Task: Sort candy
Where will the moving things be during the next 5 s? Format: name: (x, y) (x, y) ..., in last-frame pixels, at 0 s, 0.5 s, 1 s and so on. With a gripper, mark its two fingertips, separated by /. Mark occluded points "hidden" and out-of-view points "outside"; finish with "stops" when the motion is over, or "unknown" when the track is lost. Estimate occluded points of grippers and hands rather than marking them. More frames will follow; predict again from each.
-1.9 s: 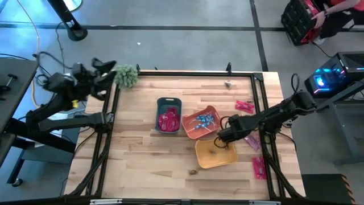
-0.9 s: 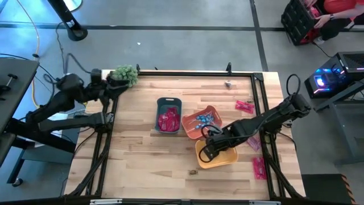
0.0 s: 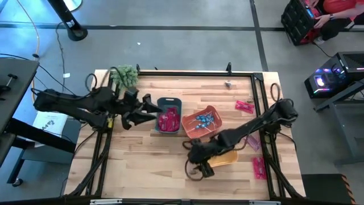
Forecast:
robot's left gripper: (162, 111)/(157, 118) (159, 111)/(154, 118) (157, 121)/(151, 130) (156, 116)/(149, 126) (148, 107)/(142, 116) stops
robot's right gripper: (194, 168)/(190, 159) (193, 180)/(189, 170) (194, 175)/(192, 166) (191, 170)/(190, 167) (192, 168)/(191, 167) (190, 174)/(190, 166) (192, 171)/(192, 165) (189, 168)/(189, 167) (193, 151)/(193, 150) (213, 156)/(213, 154) (216, 149)/(220, 145)

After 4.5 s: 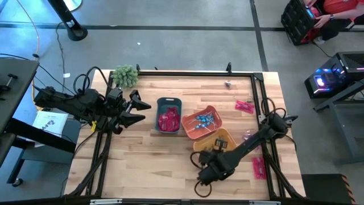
shiny brown wrapped candy: (228, 84) (228, 84) hidden hidden (228, 84) hidden hidden hidden hidden hidden (206, 156)
robot's left gripper: (150, 107)/(145, 117) (150, 107)/(144, 116) (143, 101)/(137, 110) (150, 101)/(146, 110) (157, 81)/(157, 87) (156, 74)/(157, 79) (154, 71)/(156, 77) (141, 60)/(143, 67) (150, 64)/(151, 70) stops
robot's right gripper: (213, 156)/(213, 154) (216, 149)/(220, 145) (217, 119)/(223, 117) (225, 87)/(232, 86) (226, 81)/(231, 80) (226, 86)/(231, 84) (228, 89)/(228, 89) (224, 84)/(224, 84) (212, 129)/(212, 129) (214, 147)/(215, 145) (229, 121)/(233, 116)

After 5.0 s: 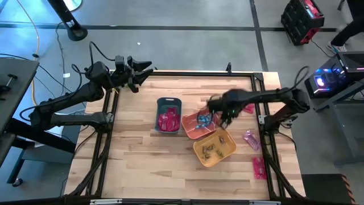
yellow tray: (215, 147) (215, 147) (215, 147) (215, 147) (216, 147) (221, 146) (226, 145) (230, 144) (228, 145) (227, 145) (221, 146)
brown wrapped candy: (211, 148) (211, 148) (211, 148) (211, 148) (212, 148) (217, 147) (221, 146) (225, 146) (222, 146) (219, 146) (213, 147)
shiny brown wrapped candy: (206, 156) (206, 156) (206, 156) (206, 156) (208, 156) (213, 154) (218, 153) (222, 152) (220, 153) (218, 153) (212, 154)
small brown wrapped candy: hidden (250, 101) hidden hidden hidden hidden hidden hidden hidden hidden (221, 152)
robot's right gripper: (229, 121)/(233, 116) (244, 101)/(250, 101) (248, 101)/(254, 103) (250, 102)/(253, 104) (232, 89)/(233, 90) (215, 133)/(216, 132) (221, 149)/(224, 147) (245, 140)/(250, 137) (241, 131)/(247, 128) (256, 134)/(256, 134) (240, 138)/(240, 138)

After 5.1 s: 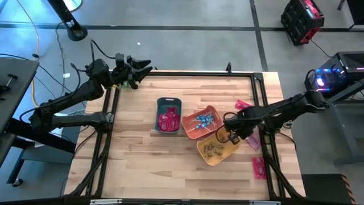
brown wrapped candy: (210, 147) (210, 147) (216, 147) (223, 143) (222, 146) stops
shiny brown wrapped candy: (209, 155) (209, 155) (218, 153) (222, 152) stops
small brown wrapped candy: (218, 153) (218, 153) (222, 152) (229, 150) stops
pale pink candy packet: (253, 141) (253, 141) (253, 141) (254, 143) (237, 128) (197, 114) (173, 110) stops
pink candy packet: (245, 106) (245, 106) (245, 106) (245, 106) (245, 106) (245, 106) (245, 106) (245, 106) (242, 104) (238, 99) (233, 94)
robot's left gripper: (151, 61)/(152, 67) (151, 62)/(152, 67) (151, 62)/(152, 67) (151, 62)/(152, 67) (148, 56)/(149, 63) (145, 52)/(146, 58) (145, 52)/(145, 58) (145, 53)/(146, 58) (146, 54)/(147, 60) stops
robot's right gripper: (242, 137)/(243, 137) (246, 140)/(251, 136) (247, 142)/(251, 137) (249, 140)/(249, 140) (241, 131)/(241, 131) (188, 106)/(188, 106) (172, 109)/(173, 108) (186, 100)/(189, 96) (230, 96)/(236, 95) (240, 106)/(245, 107) (236, 104)/(236, 104)

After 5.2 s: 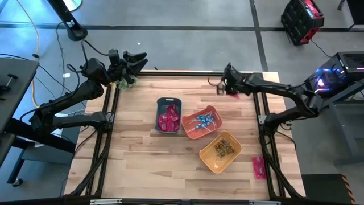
yellow tray: (221, 152) (221, 152) (221, 152) (221, 152) (221, 153) (223, 154) (224, 156) (222, 159) (214, 147) (205, 131) (201, 124)
red tray of lollipops: (202, 122) (202, 122) (202, 122) (202, 122) (202, 122) (202, 122) (202, 122) (202, 122) (199, 114) (194, 105) (193, 101)
brown wrapped candy: (222, 146) (222, 146) (222, 146) (222, 146) hidden hidden (224, 150) (223, 153) (216, 142) (207, 128) (203, 122)
shiny brown wrapped candy: (221, 154) (221, 154) (221, 154) (221, 154) hidden hidden (224, 158) (223, 161) (215, 150) (206, 136) (202, 130)
small brown wrapped candy: (230, 150) (230, 150) (230, 150) (230, 150) (230, 151) (231, 152) (232, 153) (231, 156) (224, 145) (215, 131) (211, 126)
pale pink candy packet: (172, 112) (172, 112) (172, 112) (172, 112) (172, 112) (172, 112) (172, 112) (172, 112) (169, 111) (166, 110) (164, 110)
pink candy packet: (231, 92) (195, 103) (171, 111) (168, 113) (168, 113) (168, 113) (168, 113) (168, 113) (166, 113) (162, 112) (161, 112)
robot's left gripper: (147, 54)/(147, 59) (146, 54)/(147, 59) (147, 54)/(148, 59) (149, 59)/(150, 65) (152, 66)/(152, 73) (151, 64)/(151, 72) stops
robot's right gripper: (228, 92)/(228, 92) (186, 85)/(186, 85) (170, 106)/(171, 105) (184, 124)/(186, 121) (233, 165)/(239, 163) (250, 171)/(255, 167) (254, 174)/(256, 169) (252, 163)/(255, 158) (232, 171)/(235, 166) (207, 138)/(212, 135) (244, 165)/(247, 160)

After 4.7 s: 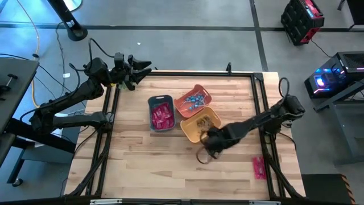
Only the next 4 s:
pink candy packet: (259, 168) (259, 168) (259, 171) (244, 167) (216, 148) (187, 130) (159, 111) stops
robot's left gripper: (151, 63)/(151, 69) (152, 64)/(152, 70) (152, 64)/(152, 70) (152, 64)/(152, 70) (127, 50)/(121, 59) (132, 65)/(125, 71) (135, 67)/(128, 74) (152, 86)/(147, 92) (140, 99)/(139, 99)
robot's right gripper: (216, 144)/(219, 140) (253, 172)/(256, 167) (253, 174)/(255, 171) (242, 167)/(242, 167) (194, 132)/(194, 132) (163, 107)/(163, 107) (159, 98)/(163, 94) (182, 83)/(185, 78) (213, 73)/(217, 70)

